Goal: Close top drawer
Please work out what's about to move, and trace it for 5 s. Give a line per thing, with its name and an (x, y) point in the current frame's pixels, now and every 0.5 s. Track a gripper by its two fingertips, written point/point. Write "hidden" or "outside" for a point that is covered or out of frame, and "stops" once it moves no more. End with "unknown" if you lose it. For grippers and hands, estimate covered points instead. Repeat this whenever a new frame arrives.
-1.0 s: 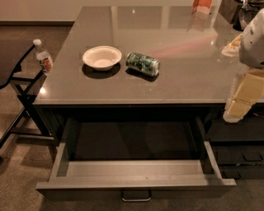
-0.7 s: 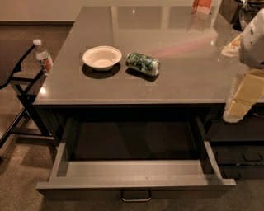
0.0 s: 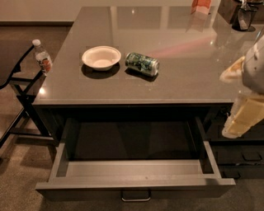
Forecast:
dark gray drawer with metal handle: (136, 161) (136, 161) (136, 161) (136, 161) (136, 161) (136, 161) (136, 161) (136, 161) (136, 161) (136, 156) (136, 152)
robot gripper with yellow fingers: (221, 79)/(224, 135) (218, 114)/(220, 144) (216, 148)/(217, 153) (212, 155)/(213, 160) (204, 172)/(204, 177) (191, 191)/(192, 196) (182, 202)/(183, 207) (181, 201)/(181, 207) (181, 201)/(181, 207) (179, 190)/(181, 209) (177, 179)/(181, 209)

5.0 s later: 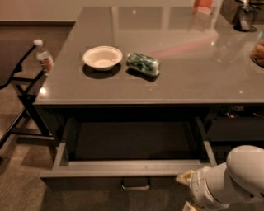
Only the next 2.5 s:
dark gray drawer with metal handle: (136, 152) (135, 139) (135, 125) (134, 117) (134, 117) (134, 114)
robot gripper with yellow fingers: (177, 179)/(181, 209) (174, 170)/(177, 192) (171, 161)/(172, 172) (170, 151)/(168, 165) (172, 140)/(167, 182) (163, 131)/(159, 179)

